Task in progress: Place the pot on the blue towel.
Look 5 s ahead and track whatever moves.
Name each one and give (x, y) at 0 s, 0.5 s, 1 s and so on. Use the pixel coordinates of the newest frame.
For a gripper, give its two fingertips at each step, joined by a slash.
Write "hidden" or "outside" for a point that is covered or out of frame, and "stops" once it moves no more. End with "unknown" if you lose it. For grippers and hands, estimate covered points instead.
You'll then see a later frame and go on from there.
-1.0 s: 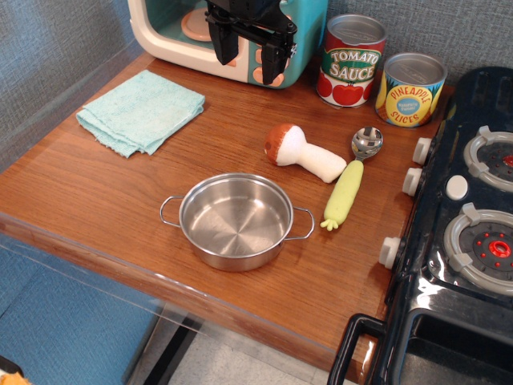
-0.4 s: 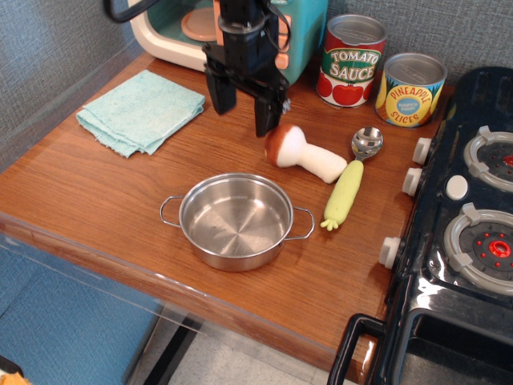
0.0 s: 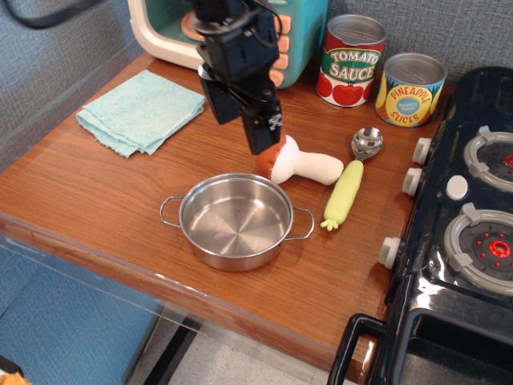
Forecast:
steel pot with two handles: (236, 221) (236, 221) (236, 221) (236, 221) (236, 221) (226, 215) (211, 197) (195, 96) (207, 71) (173, 69) (163, 75)
black robot gripper: (225, 122)/(260, 152) (197, 176)/(222, 218) (200, 241)/(216, 290) (212, 245)/(228, 297) (226, 261)/(233, 292) (228, 259)/(232, 271) (220, 230)/(225, 238) (232, 111)/(239, 116) (245, 83)/(254, 88) (213, 81)/(221, 85) (200, 86)/(210, 90)

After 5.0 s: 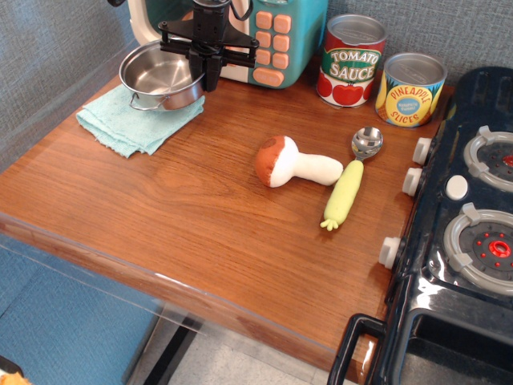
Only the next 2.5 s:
steel pot with two handles: (163, 75) (139, 88) (131, 91) (138, 97) stops
black robot gripper: (200, 86)/(210, 90) (175, 97)/(186, 101) (166, 95)/(179, 99) (156, 92)/(194, 97) (166, 92)/(215, 99) (163, 79)/(210, 92)

